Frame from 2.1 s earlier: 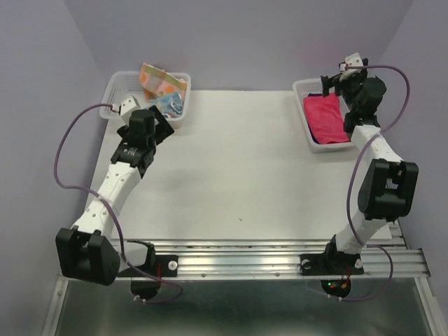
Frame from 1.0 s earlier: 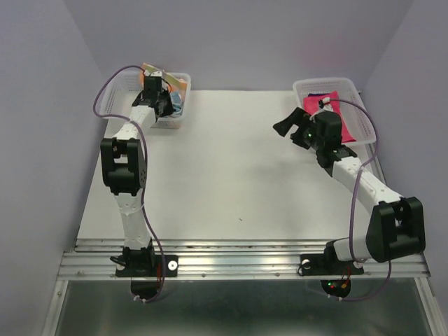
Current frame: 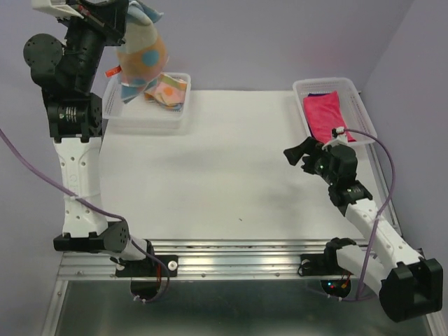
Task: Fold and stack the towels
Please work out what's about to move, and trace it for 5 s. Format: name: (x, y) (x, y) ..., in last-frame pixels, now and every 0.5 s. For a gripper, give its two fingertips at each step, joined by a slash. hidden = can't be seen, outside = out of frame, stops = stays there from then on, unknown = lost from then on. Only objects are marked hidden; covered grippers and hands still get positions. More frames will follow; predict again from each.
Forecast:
blue polka-dot towel: (140, 52) (242, 118) (222, 171) (209, 180) (209, 180) (209, 180) (209, 180) (209, 180) (208, 179) (208, 179) (215, 180)
robot's left gripper: outside (235, 67)/(235, 67) (176, 149)/(188, 143) (174, 164)/(191, 153) (206, 195)/(226, 194) (206, 199)/(227, 198) (207, 203)/(228, 203) (209, 207)/(230, 208) (205, 213)/(224, 212) (213, 210)/(223, 210) (220, 213)/(220, 213)
robot's right gripper: (285, 150)/(302, 157) (297, 156)/(314, 164) (299, 164)/(318, 173) (274, 174)/(295, 179) (247, 151)/(268, 150) (245, 161)/(266, 158) (248, 163)/(260, 163) (252, 166)/(252, 166) (252, 169)/(252, 169) (253, 171)/(253, 171) (255, 174)/(255, 174)

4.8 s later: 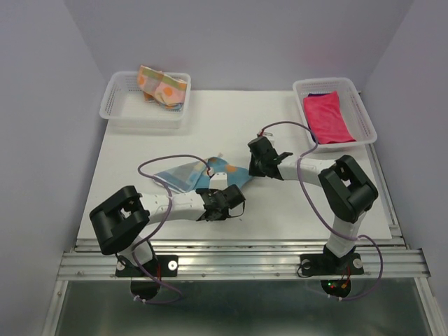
blue polka-dot towel: (209, 179) (224, 181) (237, 170) (231, 153) (239, 165) (253, 164) (253, 161) (244, 159) (239, 157) stops
robot's left gripper: (219, 214)/(220, 214) (221, 201)/(221, 201) (220, 140)/(220, 140) (218, 123)/(218, 123) (233, 137)/(233, 137) (238, 133)/(238, 133) (219, 106)/(219, 106) (217, 96)/(217, 96) (211, 102)/(211, 102) (196, 111)/(214, 106) (221, 160)/(241, 159)
robot's right gripper: (253, 171)/(253, 171) (258, 166)/(258, 166) (280, 118)/(280, 118) (296, 95)/(296, 95) (308, 105)/(308, 105) (320, 110)/(320, 110) (292, 102)/(292, 102) (285, 108)/(285, 108) (272, 101)/(272, 101) (265, 138)/(284, 142) (271, 164)/(289, 168)

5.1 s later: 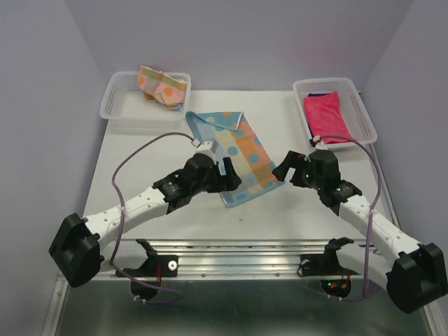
blue polka-dot towel: (236, 156) (236, 156) (236, 156) (233, 159) (232, 160) (232, 159) (245, 154) (252, 170) (262, 174) (246, 169) (238, 156)
robot's left gripper: (219, 181)/(240, 180) (217, 204)/(232, 201) (230, 202)/(230, 202) (225, 205)/(225, 205) (221, 206)/(221, 206) (223, 200)/(223, 200) (230, 152)/(230, 152) (219, 124)/(219, 124) (222, 139)/(222, 139) (212, 111)/(212, 111) (203, 96)/(203, 96)
robot's right gripper: (273, 170)/(293, 175) (278, 178)/(299, 184) (280, 179)/(301, 185) (278, 182)/(298, 186) (275, 190)/(284, 190) (280, 186)/(280, 186) (281, 143)/(281, 143) (302, 109)/(302, 109) (306, 122)/(306, 122) (287, 110)/(287, 110) (269, 106)/(269, 106)

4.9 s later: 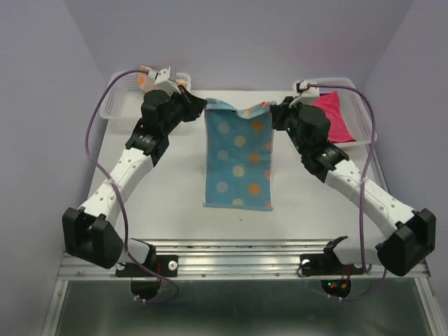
blue polka-dot towel: (239, 156) (234, 155) (233, 160) (234, 165) (234, 170) (234, 174) stops
robot's left gripper: (205, 100)/(205, 100) (204, 102)/(204, 102) (203, 115)/(203, 115) (201, 129)/(201, 129) (203, 157)/(203, 157) (204, 172)/(204, 172) (203, 182)/(203, 182) (201, 198)/(207, 195) (193, 189)/(211, 182) (191, 162)/(210, 157) (190, 157)/(202, 153)
robot's right gripper: (273, 105)/(273, 105) (263, 108)/(263, 108) (257, 114)/(257, 114) (262, 124)/(262, 124) (262, 153)/(262, 153) (264, 167)/(264, 167) (267, 180)/(267, 180) (265, 194)/(268, 195) (263, 186)/(282, 188) (259, 156)/(281, 157) (261, 150)/(282, 150)

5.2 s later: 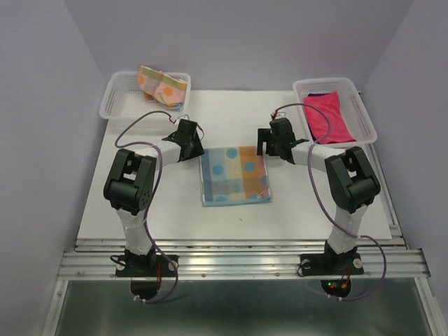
blue polka-dot towel: (234, 176) (234, 176) (234, 177) (233, 178) (233, 178) (233, 178) (233, 178) (233, 181) (234, 188) (235, 193) (235, 194)
robot's left gripper: (191, 155)/(201, 152) (199, 152)/(199, 152) (200, 152)/(200, 152) (200, 154)/(200, 154) (198, 149)/(206, 147) (201, 149)/(204, 148) (202, 152)/(202, 152) (201, 162)/(201, 162) (201, 175)/(201, 175) (201, 181)/(201, 181) (198, 191)/(203, 190)
robot's right gripper: (260, 149)/(279, 149) (261, 147)/(271, 147) (259, 148)/(260, 148) (260, 153)/(260, 153) (259, 154)/(259, 154) (259, 155)/(259, 155) (259, 156)/(259, 156) (261, 160)/(261, 160) (265, 175)/(265, 175) (265, 193)/(265, 193) (263, 208)/(267, 208)

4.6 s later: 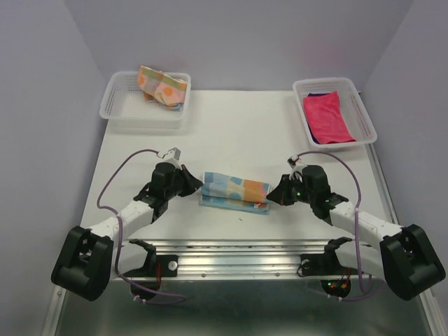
blue polka-dot towel: (235, 193) (235, 194) (234, 195) (234, 195) (234, 196) (243, 192) (265, 182) (308, 168) (328, 165) (341, 146) (339, 131)
robot's left gripper: (201, 182)/(201, 182) (194, 192)/(205, 188) (188, 187)/(205, 181) (185, 189)/(203, 183) (184, 189)/(203, 183) (183, 189)/(202, 183) (182, 182)/(201, 176) (178, 162)/(199, 155) (171, 152)/(192, 143) (172, 150)/(193, 141) (169, 149)/(190, 140)
robot's right gripper: (266, 197)/(266, 197) (262, 212)/(267, 211) (263, 196)/(278, 198) (257, 195)/(276, 200) (264, 200)/(267, 201) (273, 197)/(273, 197) (293, 164)/(293, 164) (322, 137)/(322, 137) (347, 135)/(347, 135) (351, 111)/(351, 111) (348, 93)/(348, 93)

